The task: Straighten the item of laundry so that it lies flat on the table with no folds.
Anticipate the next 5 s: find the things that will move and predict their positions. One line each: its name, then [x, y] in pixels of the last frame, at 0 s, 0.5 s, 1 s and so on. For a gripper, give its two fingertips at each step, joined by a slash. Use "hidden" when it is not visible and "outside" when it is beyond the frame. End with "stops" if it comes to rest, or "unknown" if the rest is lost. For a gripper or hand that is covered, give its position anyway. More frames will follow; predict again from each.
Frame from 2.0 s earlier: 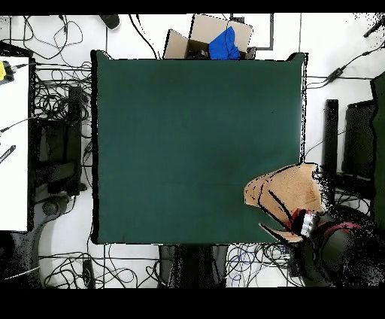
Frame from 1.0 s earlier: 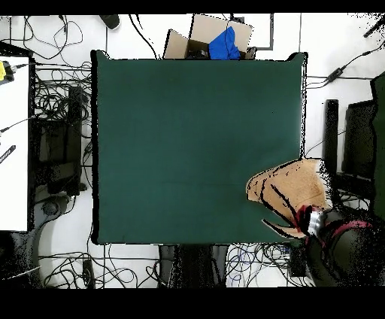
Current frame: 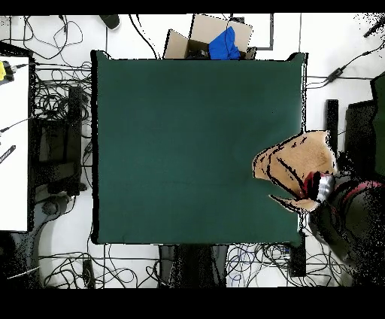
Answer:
tan towel: [295, 169] [282, 157] [270, 153] [271, 147] [267, 144] [262, 147] [257, 150] [246, 154] [236, 160] [226, 165] [220, 167]
gripper: [326, 175]/[326, 175] [311, 158]/[311, 158] [295, 151]/[295, 151] [293, 139]/[293, 139] [290, 135]/[290, 135] [271, 145]/[271, 145] [262, 153]/[262, 153] [255, 164]/[255, 164] [240, 174]/[240, 174] [226, 182]/[226, 182] [220, 185]/[220, 185]

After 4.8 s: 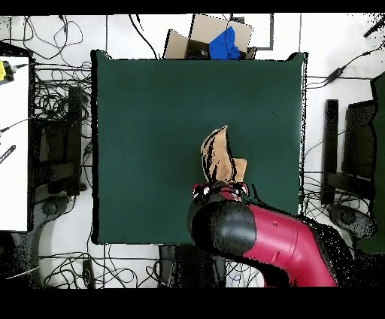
tan towel: [222, 166] [218, 168] [211, 171] [203, 176] [198, 178] [196, 180] [193, 181] [192, 182] stops
gripper: [222, 184]/[222, 184] [214, 186]/[214, 186] [203, 189]/[203, 189] [188, 192]/[188, 192] [180, 192]/[180, 192] [173, 189]/[173, 189] [163, 191]/[163, 191] [162, 193]/[162, 193] [160, 192]/[160, 192] [159, 195]/[159, 195] [158, 196]/[158, 196]

